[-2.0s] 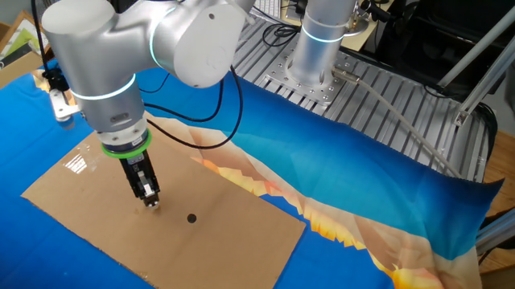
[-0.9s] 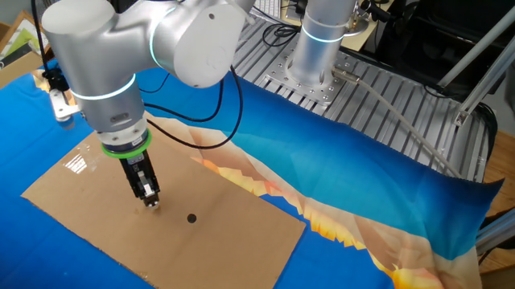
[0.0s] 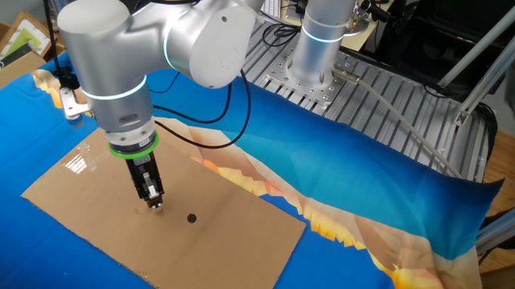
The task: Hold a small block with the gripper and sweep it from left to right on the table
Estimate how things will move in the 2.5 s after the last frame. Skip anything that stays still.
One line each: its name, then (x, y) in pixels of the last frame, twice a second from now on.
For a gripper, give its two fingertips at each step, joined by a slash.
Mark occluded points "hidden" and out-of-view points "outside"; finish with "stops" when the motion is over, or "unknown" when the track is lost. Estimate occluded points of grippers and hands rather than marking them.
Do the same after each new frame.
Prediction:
small block: (155, 207) (164, 212) (169, 216) (170, 219) (174, 215) (173, 212)
black robot gripper: (155, 208)/(157, 202) (164, 212)/(165, 207) (169, 218)/(171, 212) (170, 222)/(171, 216) (174, 216)/(175, 211) (174, 211)/(175, 206)

